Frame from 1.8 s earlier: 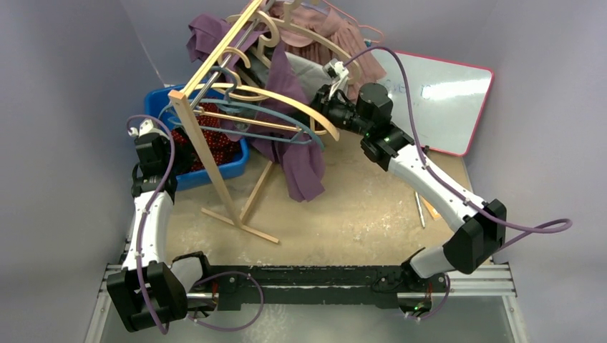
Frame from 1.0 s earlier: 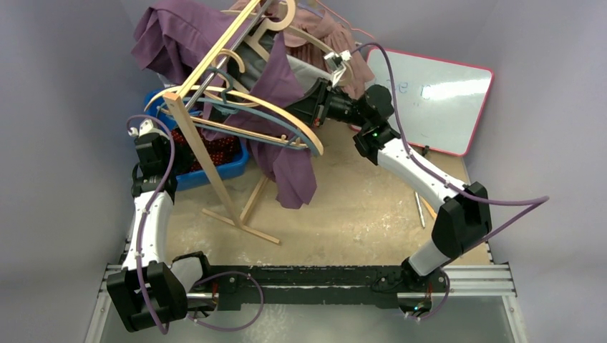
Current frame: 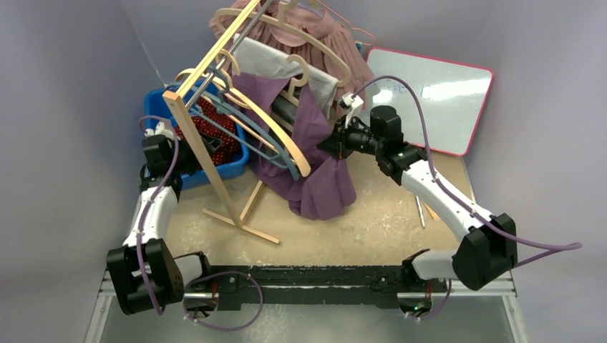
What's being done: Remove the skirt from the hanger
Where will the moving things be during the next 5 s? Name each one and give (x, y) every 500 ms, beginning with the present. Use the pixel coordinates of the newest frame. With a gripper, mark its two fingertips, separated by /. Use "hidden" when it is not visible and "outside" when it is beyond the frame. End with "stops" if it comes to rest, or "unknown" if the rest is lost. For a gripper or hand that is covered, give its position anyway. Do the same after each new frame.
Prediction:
purple skirt: (297, 152) (295, 163) (297, 166) (302, 172) (302, 173) (302, 173) (301, 171) (300, 168) stops
beige hanger: (283, 109) (265, 121) (264, 126) (264, 134) (265, 133) (269, 138) (274, 140) (279, 139) stops
light wooden hanger: (245, 118) (256, 123) (243, 127) (242, 129) (250, 126) (253, 123) (253, 120) (252, 115) (250, 113) stops
blue-grey hanger: (243, 131) (239, 135) (235, 138) (230, 140) (238, 138) (245, 134) (247, 132) (245, 130) (242, 128) (239, 126) (237, 125)
red polka-dot garment: (204, 135) (194, 137) (191, 139) (190, 141) (190, 142) stops
robot's left gripper: (206, 157)/(221, 141) (239, 132)/(245, 123) (253, 116)/(254, 113) (263, 109)/(262, 104) (272, 106)/(272, 100) (272, 103)/(271, 101) (270, 100)/(269, 98) (262, 93)/(261, 90) (248, 89)/(246, 86) (246, 88)/(244, 85) (237, 83)/(235, 80)
robot's right gripper: (318, 144)/(319, 143) (300, 154)/(301, 153) (298, 158)/(299, 157) (302, 169)/(303, 168) (304, 168)/(305, 167) (306, 176)/(316, 168) (314, 193)/(327, 187) (330, 183)/(330, 183) (367, 172)/(367, 172) (378, 182)/(378, 183) (333, 170)/(358, 162)

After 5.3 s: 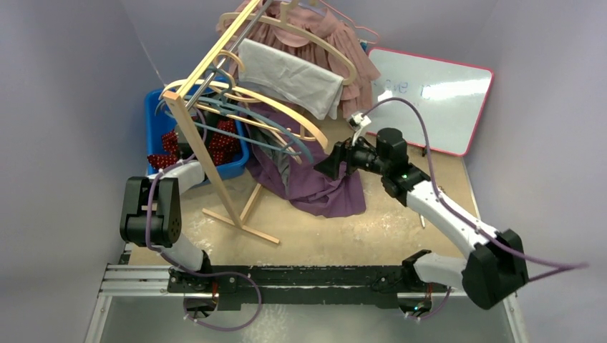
beige hanger: (281, 138) (281, 138) (284, 140) (288, 141) (301, 145) (306, 125) (300, 107) (294, 101) (291, 97) (288, 86) (283, 81)
light wooden hanger: (247, 110) (248, 108) (244, 107) (238, 106) (229, 112) (224, 116) (223, 115) (222, 114) (226, 113) (227, 109) (221, 111)
blue-grey hanger: (237, 127) (235, 126) (235, 124) (234, 121) (228, 121) (226, 121) (228, 121) (228, 120) (230, 120) (228, 119) (223, 120)
robot's left gripper: (238, 86)/(236, 83) (239, 87)/(237, 84) (242, 90)/(241, 87) (245, 99)/(242, 86) (236, 126)/(248, 111) (225, 150)/(244, 137) (215, 162)/(236, 148) (218, 164)/(237, 150) (219, 162)/(239, 149) (213, 140)/(223, 122) (174, 144)/(182, 124)
robot's right gripper: (314, 166)/(329, 155) (281, 160)/(294, 148) (288, 147)/(289, 147) (304, 151)/(304, 150) (339, 167)/(339, 167) (349, 146)/(349, 145) (341, 141)/(341, 140) (337, 125)/(338, 124) (333, 117)/(333, 116) (332, 108)/(332, 107) (344, 97)/(344, 97)

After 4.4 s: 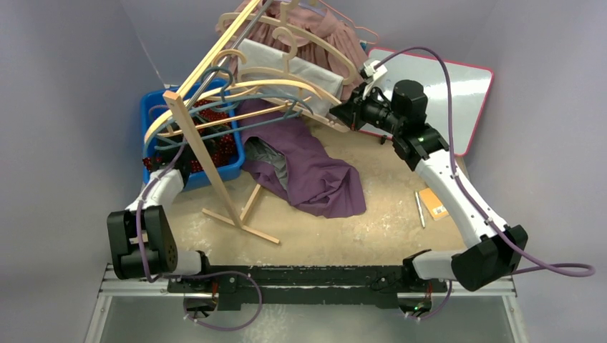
beige hanger: (288, 87) (284, 81) (277, 77) (261, 76) (268, 56) (275, 44) (269, 53) (254, 92) (245, 100) (247, 103) (252, 106)
light wooden hanger: (228, 109) (222, 111) (218, 112) (218, 110) (226, 110) (228, 109) (229, 108) (224, 111) (235, 109) (241, 111) (248, 115)
blue-grey hanger: (229, 118) (224, 120) (222, 121) (229, 117) (230, 118) (227, 120) (227, 120) (222, 126) (233, 123) (238, 127) (243, 130)
robot's left gripper: (216, 145)/(228, 127) (178, 142)/(185, 122) (160, 157)/(175, 137) (165, 162)/(180, 144) (166, 162)/(181, 145) (167, 161)/(182, 143) (170, 160)/(185, 143) (180, 161)/(193, 144) (186, 162)/(201, 145) (198, 158)/(215, 143) (209, 155)/(226, 142)
robot's right gripper: (331, 108)/(332, 108) (343, 98)/(344, 98) (333, 100)/(333, 100) (323, 101)/(323, 100) (326, 81)/(326, 80) (333, 65)/(334, 64) (325, 73)/(325, 72) (314, 108)/(315, 105) (318, 126)/(331, 103) (343, 147)/(368, 137) (331, 163)/(354, 157)

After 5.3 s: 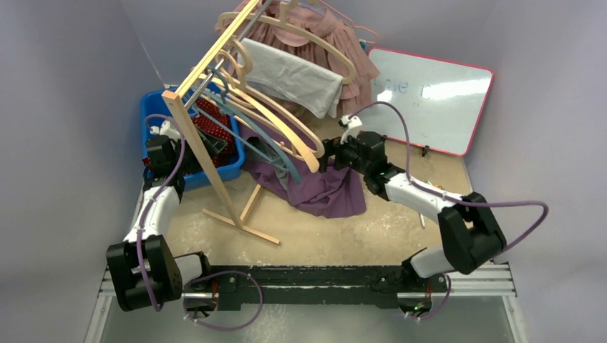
purple skirt: (299, 163) (299, 163) (299, 163) (295, 168) (282, 173) (280, 175) (278, 176) (263, 172) (229, 147) (189, 109) (165, 104)
light wooden hanger: (256, 119) (251, 121) (249, 123) (244, 126) (249, 126) (248, 125) (249, 125) (249, 125) (251, 123) (251, 123) (246, 125)
blue-grey hanger: (247, 131) (243, 132) (244, 134) (238, 135) (238, 138) (234, 138) (237, 138) stops
blue plastic bin: (192, 135) (192, 135) (192, 135) (192, 135) (190, 135) (190, 135) (190, 135) (187, 136) (181, 138) (176, 139) (176, 139)
red polka-dot garment: (195, 137) (195, 137) (195, 137) (195, 137) (191, 138) (189, 139) (189, 139) (186, 140) (179, 143) (176, 148) (176, 148)
robot's left gripper: (209, 156)/(226, 142) (211, 156)/(227, 143) (212, 157)/(228, 143) (210, 169)/(227, 154) (234, 178)/(247, 162) (255, 179)/(268, 164) (266, 169)/(267, 168) (234, 154)/(234, 153) (202, 103)/(202, 101) (155, 47)/(155, 45) (142, 55)/(143, 54)
robot's right gripper: (310, 158)/(330, 150) (283, 168)/(303, 155) (291, 187)/(304, 178) (290, 189)/(290, 189) (265, 177)/(265, 176) (255, 185)/(255, 185) (257, 188)/(258, 186) (286, 185)/(299, 172) (310, 175)/(328, 164) (313, 174)/(331, 163) (317, 170)/(336, 159)

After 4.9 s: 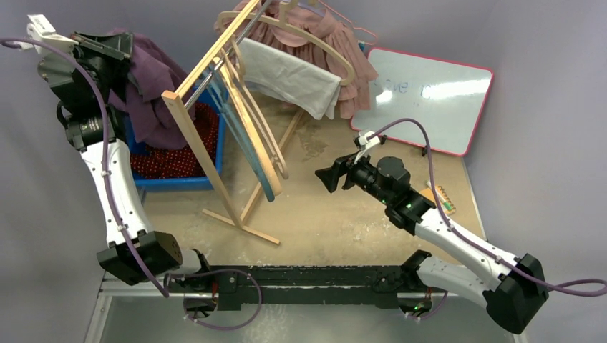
purple skirt: (155, 93) (192, 134) (188, 131) (212, 138) (201, 125) (195, 100) (200, 94) (199, 95) (208, 127) (214, 147) (218, 148)
blue-grey hanger: (241, 136) (235, 138) (234, 139) (233, 138) (237, 138) (237, 138) (233, 139) (240, 139) (229, 140) (237, 137) (240, 137)
blue plastic bin: (176, 139) (175, 138) (189, 138) (212, 141) stops
red polka-dot garment: (176, 148) (174, 149) (184, 149) (208, 151) stops
robot's left gripper: (127, 34)/(128, 32) (197, 118)/(198, 116) (225, 146)/(226, 145) (228, 128)/(229, 127) (170, 83)/(171, 81) (176, 39)/(177, 38) (184, 35)/(184, 34) (178, 30)/(179, 29) (191, 83)/(192, 81) (183, 115)/(185, 114) (221, 148)/(222, 147)
robot's right gripper: (316, 171)/(335, 159) (317, 170)/(336, 159) (320, 167)/(340, 156) (320, 167)/(341, 155) stops

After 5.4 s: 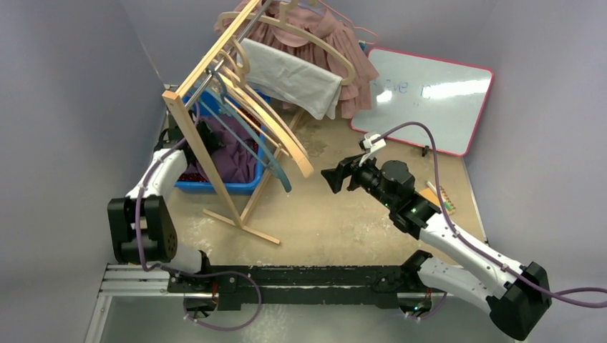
purple skirt: (219, 149) (220, 149) (220, 149) (215, 146) (209, 143) stops
beige hanger with grey cloth: (289, 62) (289, 62) (289, 62) (289, 62) (289, 62) (289, 62) (289, 62) (289, 62) (286, 64) (275, 69) (264, 75)
robot's left gripper: (215, 150)/(224, 144) (187, 151)/(209, 137) (204, 167)/(225, 155) stops
robot's right gripper: (322, 170)/(343, 159) (319, 167)/(340, 155) (284, 182)/(299, 172) (247, 182)/(252, 178) (239, 178)/(247, 173) (309, 165)/(328, 156) (357, 96)/(386, 89) (337, 64)/(355, 53) (333, 74)/(334, 72) (326, 81)/(327, 80) (321, 86)/(322, 86)

